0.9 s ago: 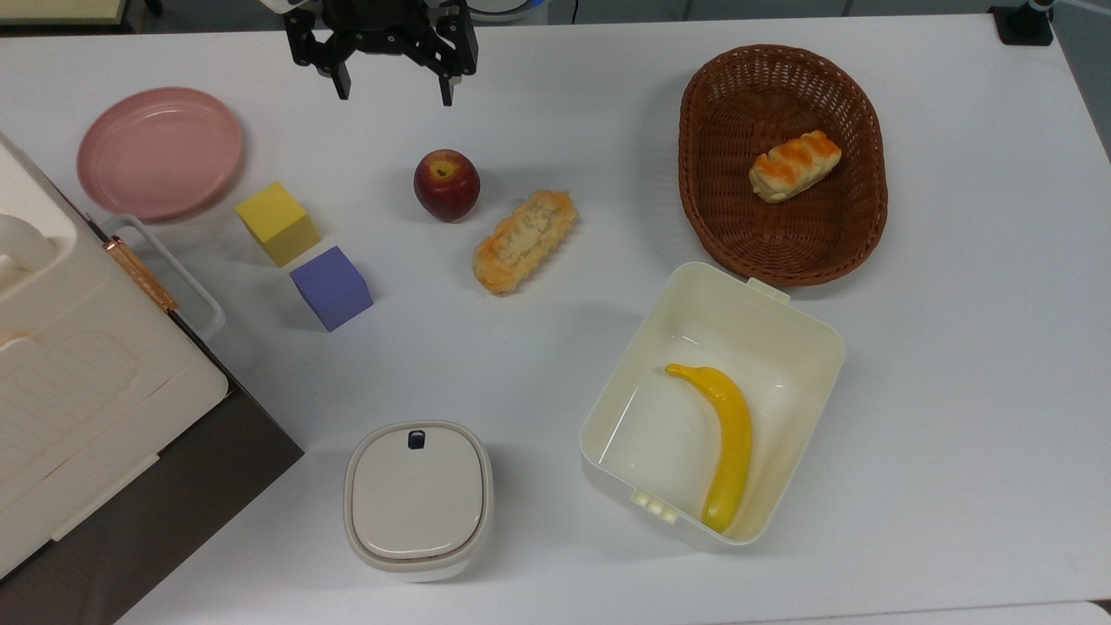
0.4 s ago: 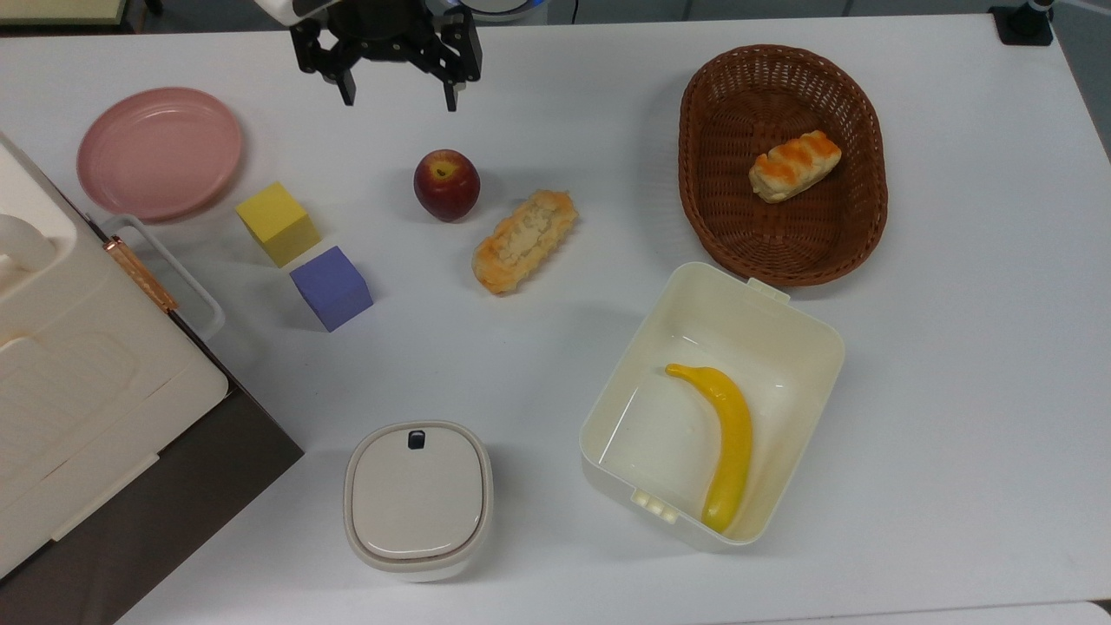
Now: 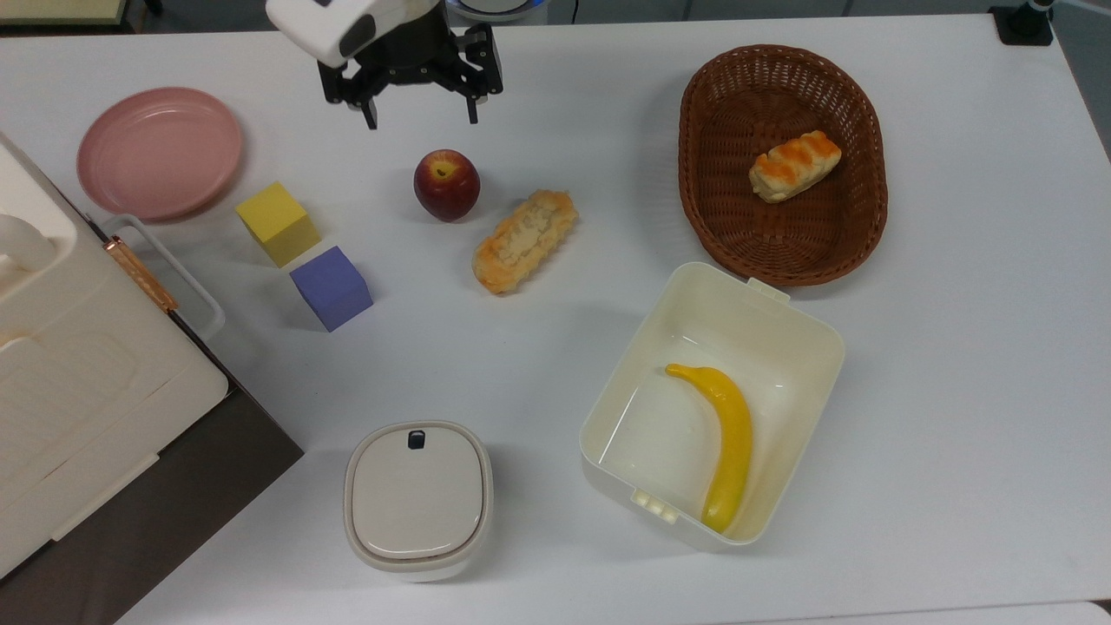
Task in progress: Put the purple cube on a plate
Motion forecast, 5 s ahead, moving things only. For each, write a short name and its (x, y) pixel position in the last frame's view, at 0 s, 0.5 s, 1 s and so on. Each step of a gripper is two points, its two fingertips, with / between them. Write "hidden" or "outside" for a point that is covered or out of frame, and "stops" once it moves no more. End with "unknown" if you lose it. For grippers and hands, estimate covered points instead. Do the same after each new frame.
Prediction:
purple cube: (332, 288) (332, 288) (332, 288) (332, 288) (332, 288) (328, 294) (278, 223) (188, 141) (120, 90) (153, 133) (156, 121)
gripper: (376, 122)/(467, 117) (311, 187)/(393, 160) (287, 259)/(363, 231) (288, 284)/(362, 256) (284, 288)/(357, 261) (300, 304)/(349, 288) (258, 235)/(310, 223) (155, 136)/(209, 124) (93, 91)/(144, 78) (70, 85)/(148, 66) (93, 106)/(177, 89)

